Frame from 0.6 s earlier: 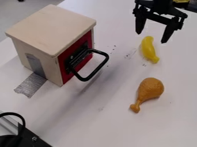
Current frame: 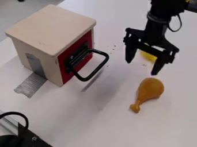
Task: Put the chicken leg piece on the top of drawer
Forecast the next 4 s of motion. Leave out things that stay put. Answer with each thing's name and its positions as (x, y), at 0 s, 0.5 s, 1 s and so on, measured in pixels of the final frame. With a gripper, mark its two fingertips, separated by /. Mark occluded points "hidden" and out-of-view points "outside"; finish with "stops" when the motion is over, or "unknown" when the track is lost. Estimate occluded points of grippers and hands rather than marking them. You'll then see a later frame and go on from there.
toy chicken drumstick: (148, 92) (148, 91) (148, 91) (148, 90) (138, 67) (127, 39) (115, 10) (81, 9) (69, 15)
black robot gripper: (128, 63)/(153, 75) (127, 74)/(152, 86) (126, 85)/(150, 97) (125, 97)/(149, 109) (117, 78)/(137, 88) (106, 52)/(123, 58) (96, 25)/(109, 29) (63, 21)/(76, 25) (51, 27)/(64, 31)

